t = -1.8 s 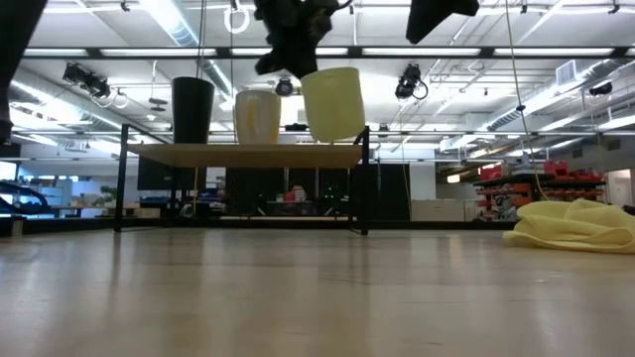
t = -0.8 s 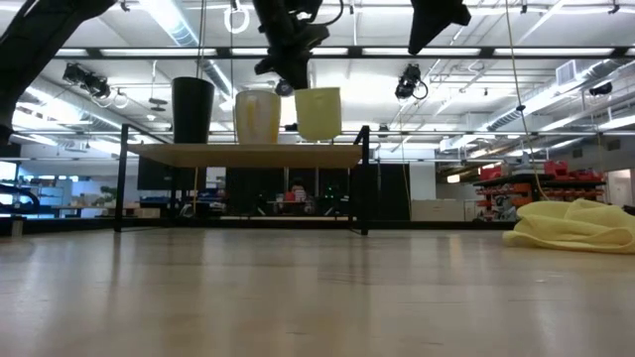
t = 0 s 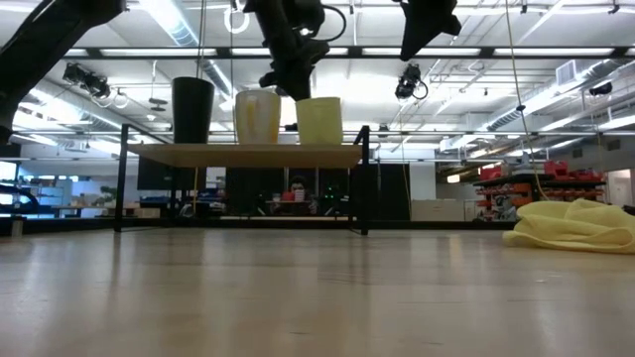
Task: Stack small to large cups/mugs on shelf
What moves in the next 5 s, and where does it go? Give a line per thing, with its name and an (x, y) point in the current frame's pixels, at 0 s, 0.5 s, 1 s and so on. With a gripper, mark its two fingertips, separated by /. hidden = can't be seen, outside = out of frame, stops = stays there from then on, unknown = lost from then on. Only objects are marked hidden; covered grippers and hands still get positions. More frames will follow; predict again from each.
robot's left gripper: (306, 108)/(307, 108) (307, 109)/(311, 107) (306, 108)/(310, 106) (298, 79)/(303, 77) (289, 52)/(293, 49) (288, 51)/(291, 48) (288, 51)/(291, 49) (288, 51)/(290, 50) (279, 51)/(281, 49) (275, 44)/(277, 42) outside
robot's right gripper: (402, 62)/(403, 62) (402, 63)/(402, 63) (402, 63)/(402, 63) (392, 65)/(392, 66) (358, 101)/(359, 101) (338, 109)/(338, 109) (332, 110)/(332, 110) (331, 109)/(331, 109) (374, 33)/(375, 33) outside outside

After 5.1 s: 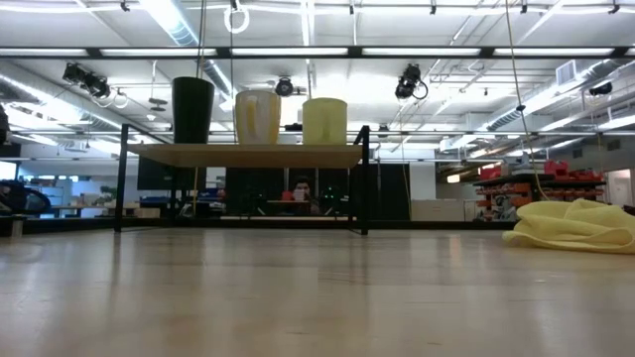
robot's left gripper: outside outside outside outside outside outside outside outside outside outside (142, 72)/(139, 68)
robot's right gripper: outside outside outside outside outside outside outside outside outside outside/(513, 1) (485, 96)/(484, 98)

